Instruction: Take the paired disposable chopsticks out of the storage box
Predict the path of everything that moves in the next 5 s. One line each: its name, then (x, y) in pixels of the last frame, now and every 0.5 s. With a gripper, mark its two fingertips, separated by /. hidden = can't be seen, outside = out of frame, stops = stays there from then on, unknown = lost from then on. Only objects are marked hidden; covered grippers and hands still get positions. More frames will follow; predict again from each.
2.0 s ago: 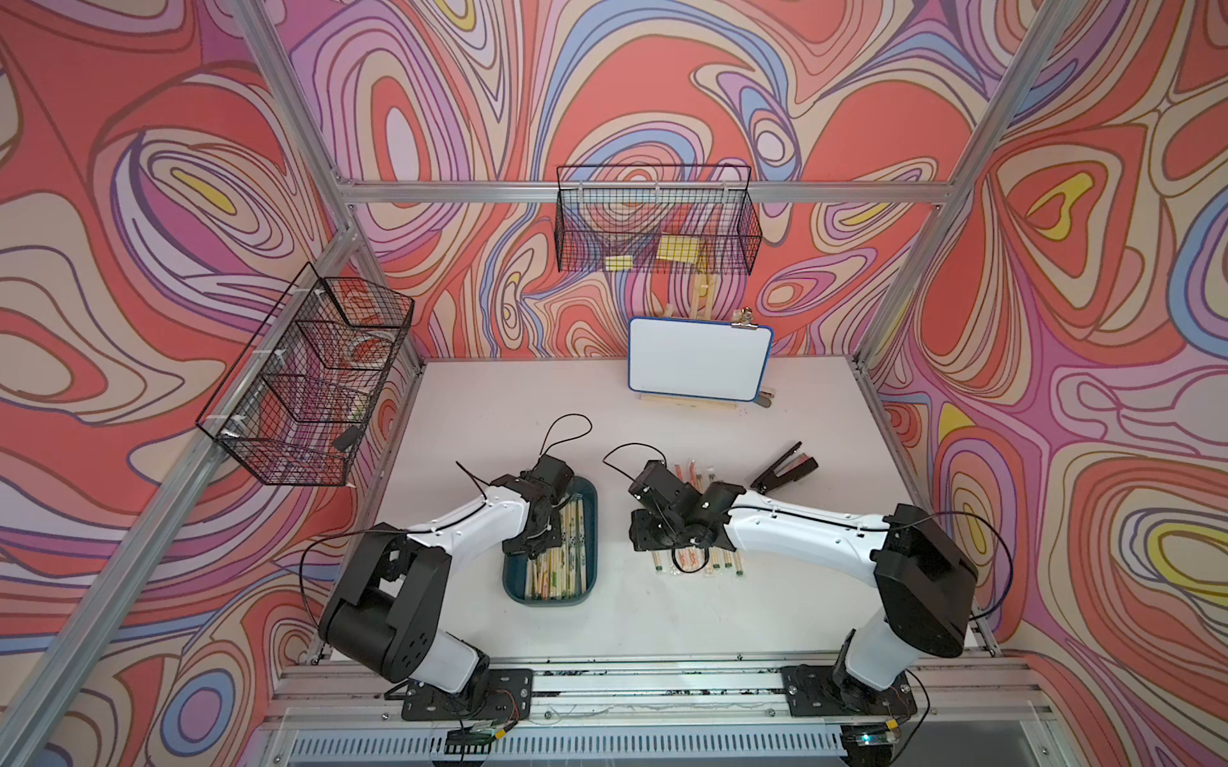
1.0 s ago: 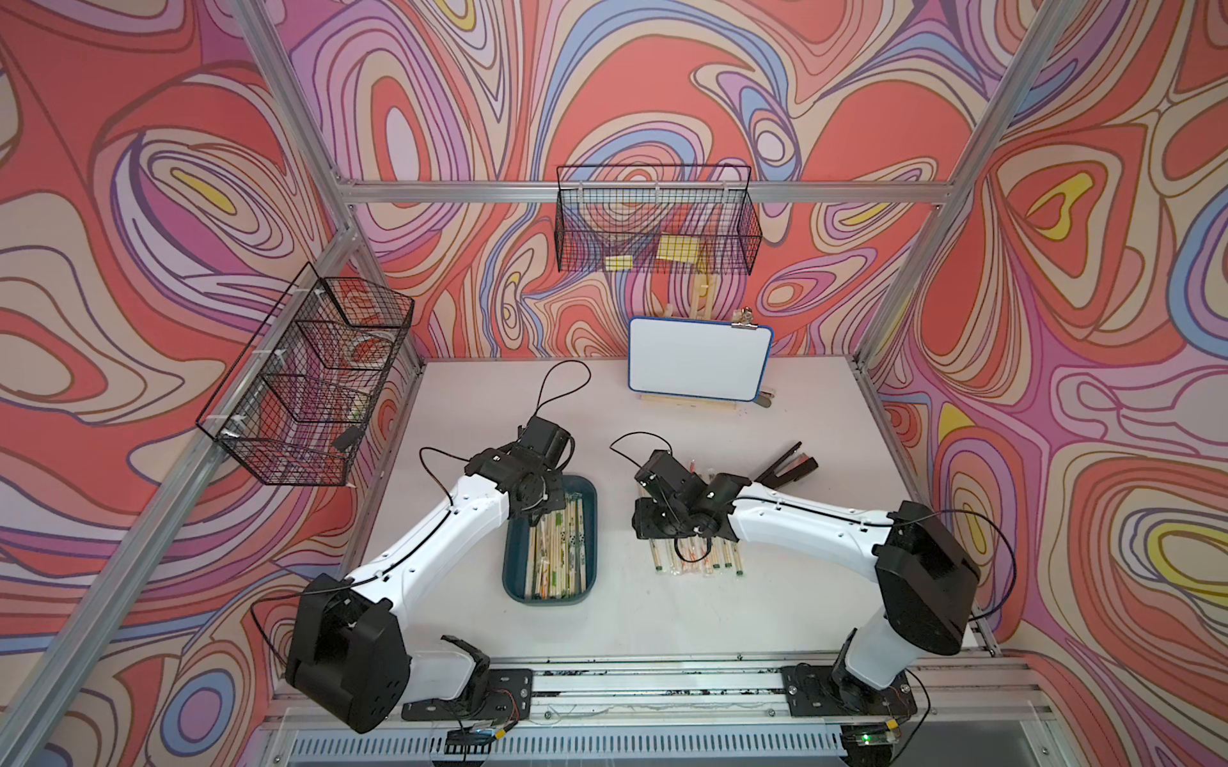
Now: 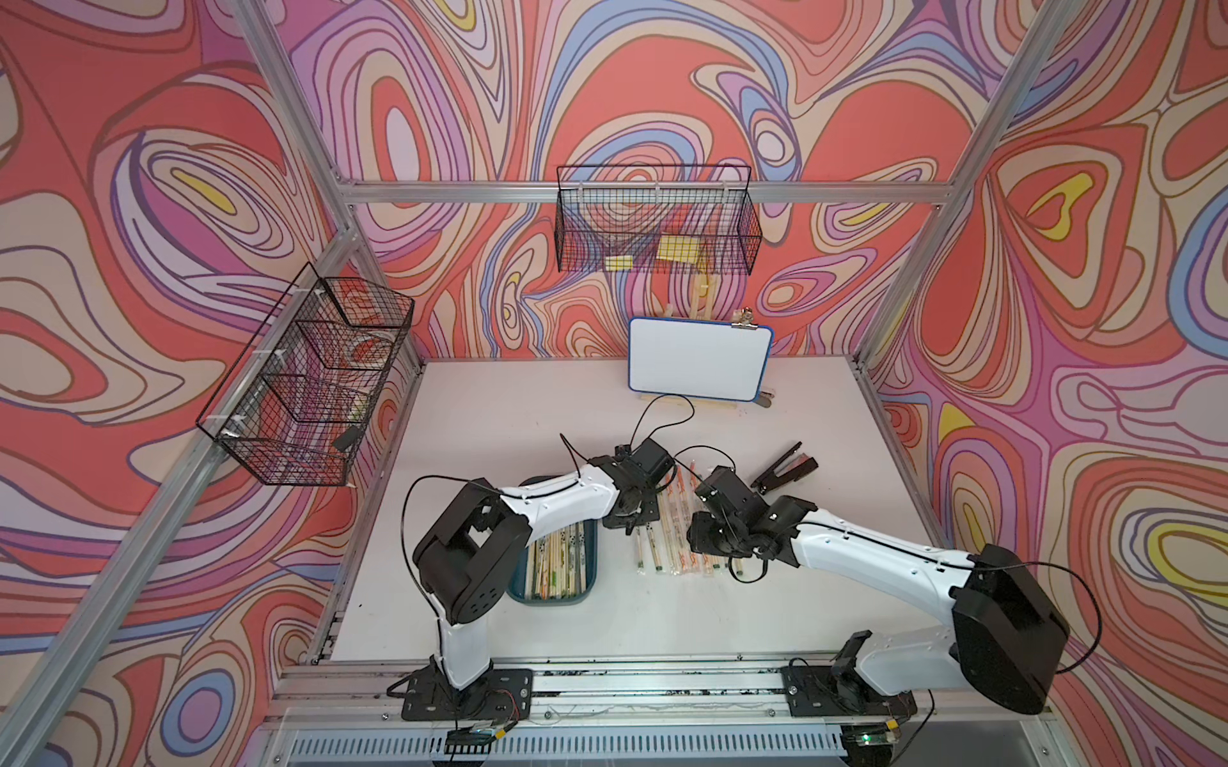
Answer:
green-printed wrapped chopstick pair: (537, 546) (537, 546) (537, 546) (537, 546) (537, 546) (537, 546) (537, 546) (536, 546) (534, 545) (536, 540) (605, 525)
robot's left gripper: (637, 516)/(638, 516) (644, 519)/(646, 519) (638, 512)/(655, 510) (611, 489)/(638, 490) (535, 509)/(563, 507) (535, 527)/(548, 526) (539, 535)/(549, 534) (542, 536)/(546, 535) (539, 526)/(541, 526) (549, 497)/(552, 497) (613, 500)/(615, 500)
robot's right gripper: (688, 536)/(709, 540) (690, 536)/(712, 540) (691, 537)/(714, 541) (689, 526)/(719, 530) (677, 517)/(707, 518) (648, 524)/(674, 526) (647, 526)/(673, 528) (648, 525)/(674, 527) (649, 526)/(675, 528) (649, 525)/(676, 527) (661, 529)/(688, 531)

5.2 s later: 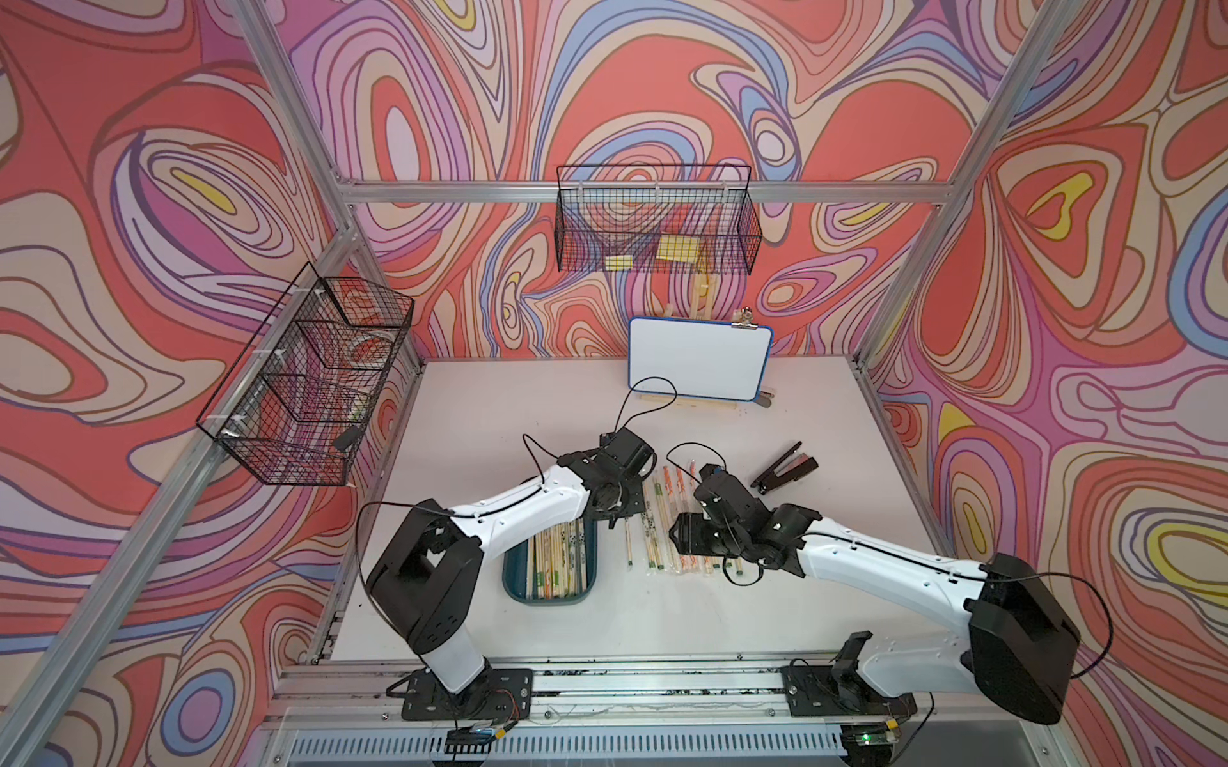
robot's left gripper: (626, 505)/(628, 504) (633, 511)/(635, 511) (633, 511)/(649, 509) (620, 486)/(641, 484) (551, 507)/(573, 504) (553, 530)/(566, 528) (558, 534)/(568, 532) (560, 536)/(566, 536) (560, 534)/(563, 534) (559, 509)/(562, 509) (578, 491)/(581, 491)

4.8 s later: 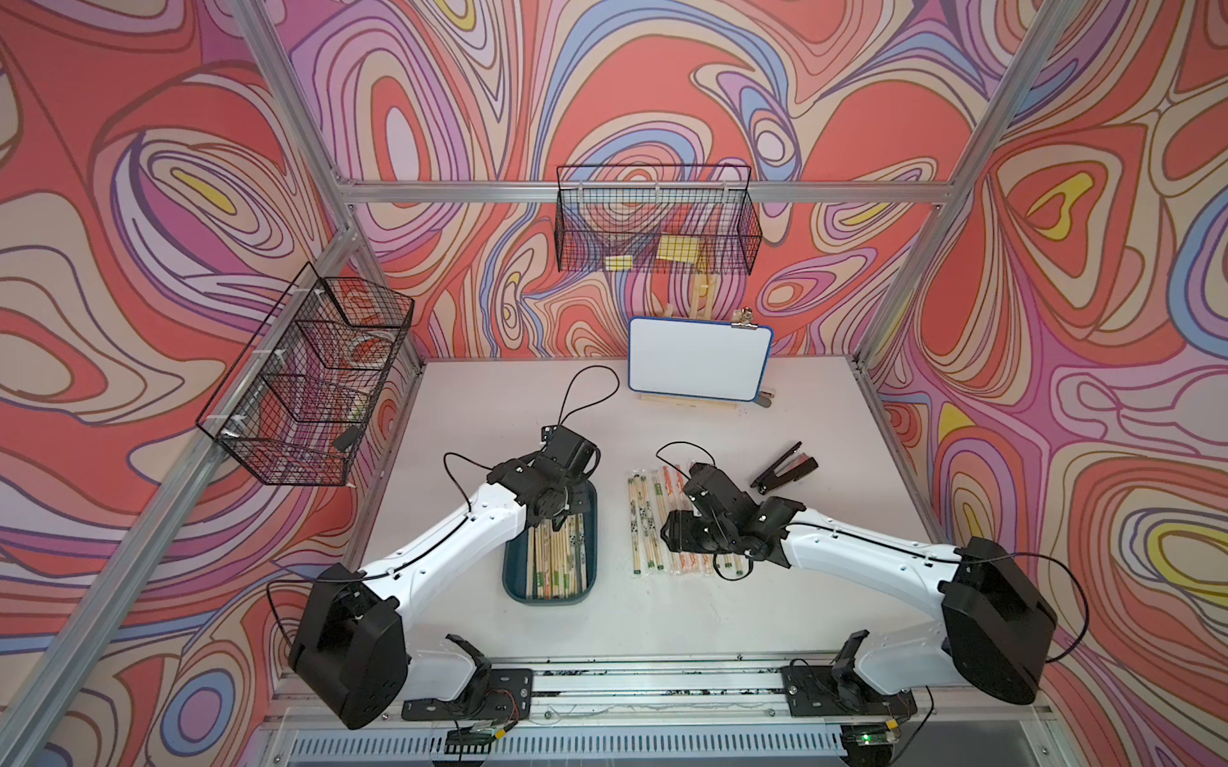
green-printed wrapped chopstick pair: (555, 537) (589, 525) (618, 523) stops
robot's left gripper: (566, 496)/(569, 496) (600, 495)/(603, 495) (620, 506)/(622, 506) (626, 507)/(629, 507) (621, 512)/(632, 512) (620, 491)/(637, 491) (566, 500)/(584, 498) (544, 529)/(556, 527) (540, 537)/(548, 536) stops

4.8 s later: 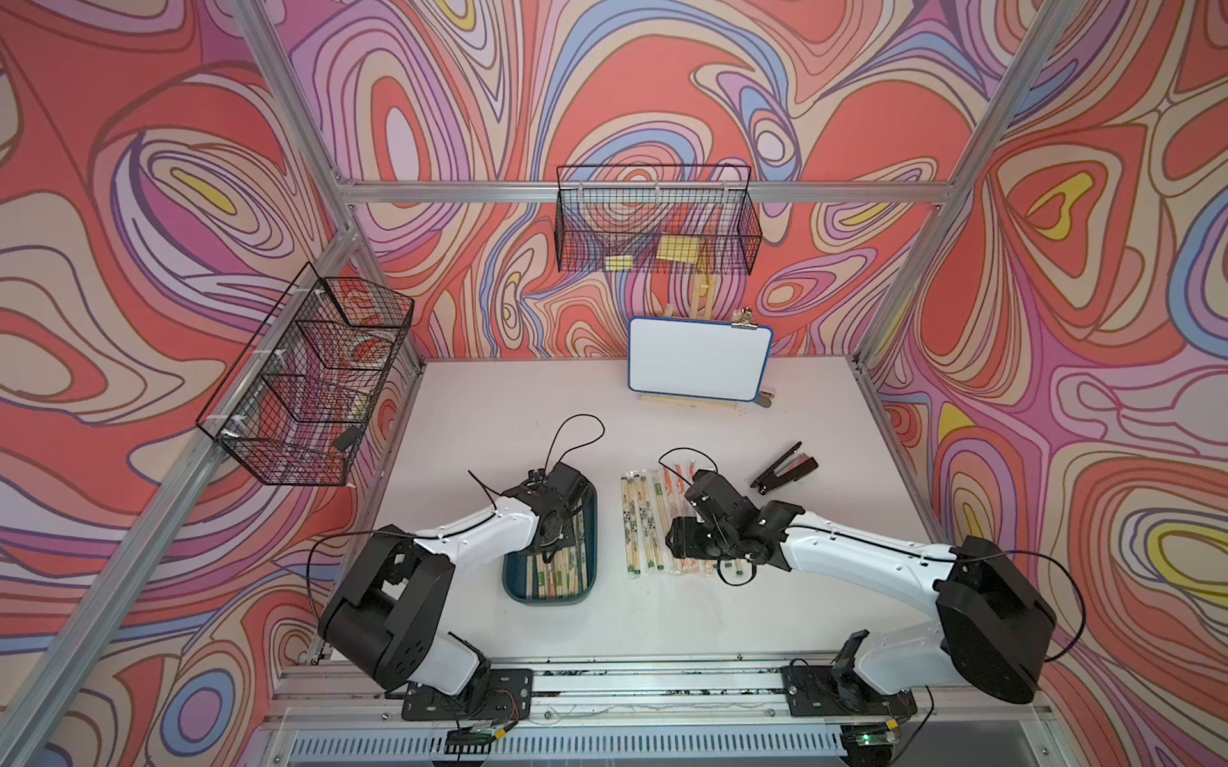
red-printed wrapped chopstick pair: (547, 548) (542, 545) (541, 537) (606, 525) stops
robot's left gripper: (546, 539)/(549, 538) (540, 529)/(543, 528) (551, 501)/(554, 501) (607, 509)/(610, 509) (616, 513)/(619, 513) (614, 513)/(627, 513) (612, 496)/(630, 496) (566, 506)/(580, 504) (554, 538)/(565, 537) (564, 543)/(574, 541) (567, 544)/(575, 543)

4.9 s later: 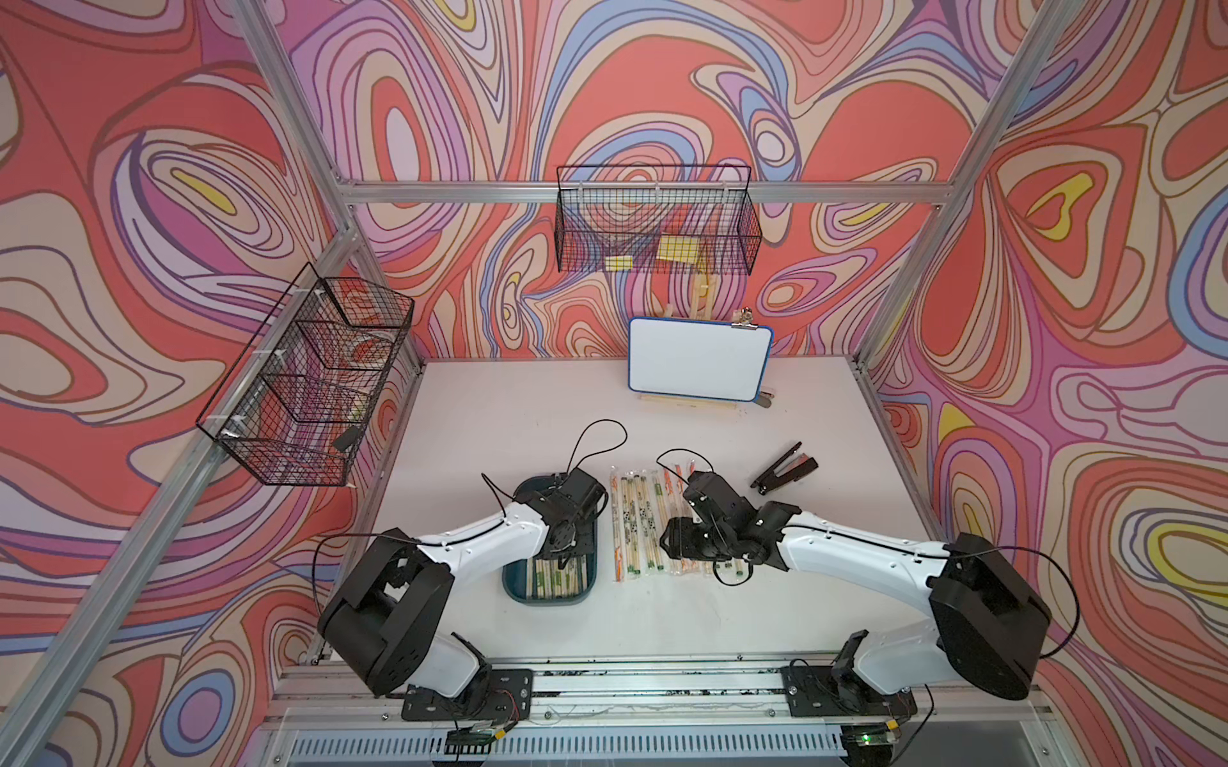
pale wrapped chopstick pair: (566, 548) (566, 548) (566, 548) (566, 548) (566, 548) (566, 548) (564, 548) (561, 541) (595, 526) (608, 524) (607, 530)
robot's left gripper: (566, 544)/(575, 543) (568, 545)/(577, 544) (574, 542)/(575, 542) (566, 534)/(568, 534) (566, 539)/(577, 538) (569, 541)/(578, 540) (569, 538)/(572, 538) (559, 522)/(562, 522) (600, 496)/(603, 496) (613, 512)/(616, 512) (610, 518)/(613, 518)

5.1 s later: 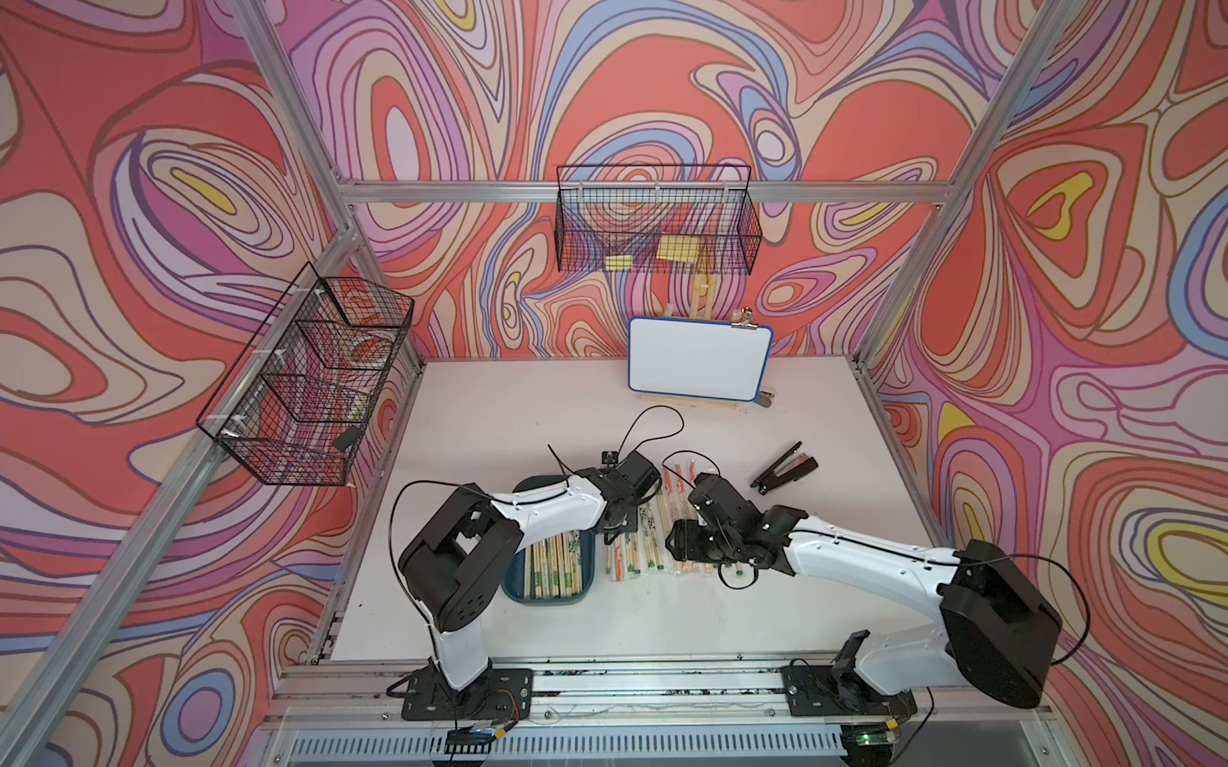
robot's left gripper: (609, 519)/(614, 519) (604, 511)/(623, 511) (580, 499)/(602, 497) (529, 528)/(548, 524) (528, 538)/(544, 535) (534, 537)/(549, 534) stops
robot's right gripper: (666, 544)/(694, 547) (666, 544)/(694, 547) (660, 541)/(687, 544) (612, 550)/(638, 549) (589, 552)/(615, 550) (607, 556)/(634, 554) stops

